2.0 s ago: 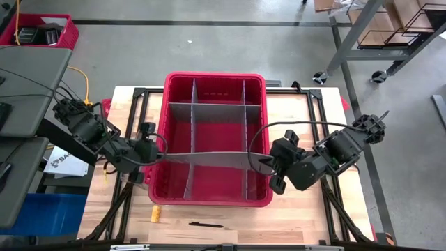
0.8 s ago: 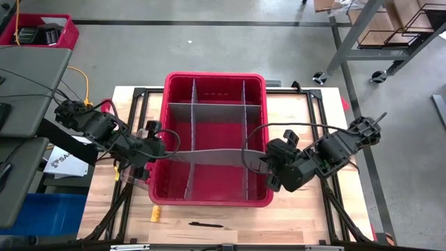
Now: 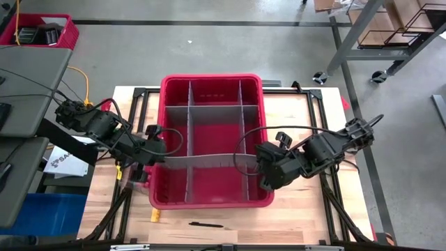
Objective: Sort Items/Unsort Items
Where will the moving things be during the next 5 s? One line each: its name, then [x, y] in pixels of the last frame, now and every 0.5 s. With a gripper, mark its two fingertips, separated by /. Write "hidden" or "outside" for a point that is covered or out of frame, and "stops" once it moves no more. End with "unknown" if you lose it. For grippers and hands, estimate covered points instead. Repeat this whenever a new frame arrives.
gray slotted divider: [210, 161] [210, 160] [212, 160] [207, 161] [206, 162] [205, 164] [205, 166] [205, 166] [204, 169] stops
robot's right gripper: [260, 159]/[260, 159] [259, 159]/[259, 159] [259, 157]/[259, 157] [247, 157]/[247, 157] [244, 155]/[244, 155] [235, 158]/[235, 158] [236, 167]/[236, 167] [229, 160]/[229, 160] stops

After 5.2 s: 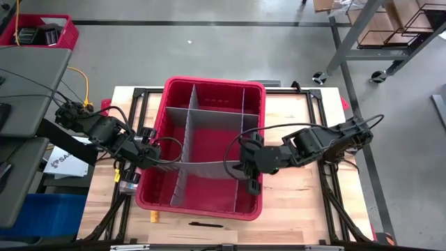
red plastic bin with compartments: [207, 146] [207, 146] [207, 146] [207, 144] [207, 141] [207, 138] stops
gray slotted divider: [204, 169] [204, 167] [204, 164] [204, 161] [204, 157] [203, 152] [203, 147] [202, 143] [202, 149] [202, 155] [202, 154]
clear plastic container of small items: [138, 165] [138, 165] [138, 165] [139, 162] [140, 159] [141, 157] stops
robot's left gripper: [156, 159]/[156, 159] [157, 158]/[157, 158] [158, 156]/[158, 156] [156, 154]/[156, 154] [157, 152]/[157, 152] [158, 150]/[158, 150] [160, 149]/[160, 149] [158, 150]/[158, 150] [158, 150]/[158, 150] [161, 149]/[161, 149] [162, 146]/[162, 146]
robot's right gripper: [228, 164]/[228, 164] [230, 159]/[230, 159] [229, 165]/[229, 165] [226, 168]/[226, 168] [228, 142]/[228, 142] [229, 152]/[229, 152] [231, 145]/[231, 145] [224, 139]/[224, 139] [222, 139]/[222, 139] [232, 151]/[232, 151] [242, 156]/[242, 156]

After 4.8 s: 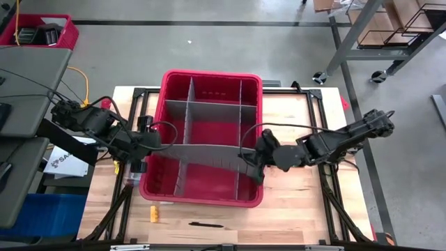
gray slotted divider: [203, 155] [202, 151] [201, 147] [199, 144] [203, 150] [205, 152] [204, 152] stops
robot's right gripper: [238, 155]/[238, 155] [240, 155]/[240, 155] [236, 141]/[236, 141] [236, 144]/[236, 144] [241, 146]/[241, 146] [241, 149]/[241, 149] [240, 148]/[240, 148] stops

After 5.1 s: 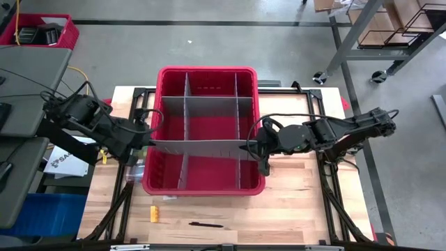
robot's left gripper: [154, 144]/[154, 144] [153, 145]/[153, 145] [152, 145]/[152, 145] [153, 142]/[153, 142] [153, 143]/[153, 143] [154, 143]/[154, 143] [154, 143]/[154, 143] [157, 149]/[157, 149] [158, 148]/[158, 148] [159, 148]/[159, 149] [160, 145]/[159, 153]
robot's right gripper: [240, 146]/[240, 146] [240, 146]/[240, 146] [242, 146]/[242, 146] [242, 138]/[242, 138] [241, 143]/[241, 143] [244, 148]/[244, 148] [244, 149]/[244, 149] [243, 154]/[243, 154] [242, 159]/[242, 159] [241, 159]/[241, 159] [243, 159]/[244, 156]

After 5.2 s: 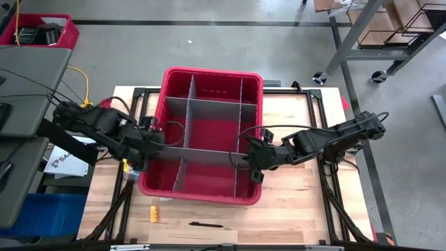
red plastic bin with compartments: [207, 135] [207, 135] [208, 135] [208, 136] [221, 133] [222, 134] [222, 134] [222, 134] [224, 134] [230, 136] [233, 137]
gray slotted divider: [203, 157] [204, 157] [206, 158] [205, 159] [223, 156] [224, 158] [224, 158] [224, 158] [226, 158] [235, 156] [239, 156]
clear plastic container of small items: [142, 155] [143, 156] [144, 158] [144, 160] [153, 165] stops
robot's left gripper: [160, 144]/[159, 153] [160, 141]/[158, 152] [147, 186]/[147, 186] [156, 200]/[156, 200] [185, 198]/[185, 198] [183, 160]/[183, 160] [163, 183]/[163, 183] [155, 183]/[155, 183] [168, 175]/[168, 175] [177, 176]/[177, 176] [185, 177]/[185, 177]
robot's right gripper: [242, 158]/[243, 154] [248, 141]/[249, 137] [255, 148]/[255, 147] [270, 166]/[270, 166] [271, 170]/[271, 170] [224, 168]/[224, 168] [207, 172]/[207, 172] [207, 177]/[207, 177] [214, 184]/[214, 184] [222, 178]/[222, 178] [218, 178]/[218, 178]

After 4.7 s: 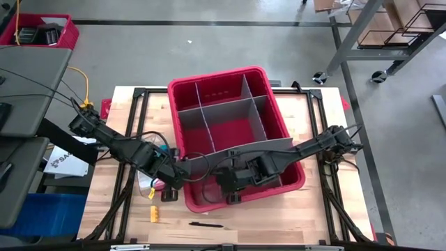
red plastic bin with compartments: [231, 137] [235, 137] [237, 137] [238, 137] [240, 137] stops
gray slotted divider: [237, 155] [240, 157] [242, 156] [244, 157] [245, 158] stops
robot's left gripper: [182, 177]/[182, 177] [186, 176]/[186, 176] [187, 175]/[187, 175] [188, 174]/[188, 174] [189, 171]/[189, 171] [189, 170]/[189, 170] stops
robot's right gripper: [219, 176]/[219, 176] [219, 178]/[219, 178] [226, 164]/[226, 164] [219, 169]/[219, 169] [218, 168]/[218, 168] [229, 156]/[229, 156] [227, 166]/[227, 166] [224, 152]/[224, 152] [224, 159]/[224, 159] [236, 178]/[236, 178] [239, 176]/[239, 176]

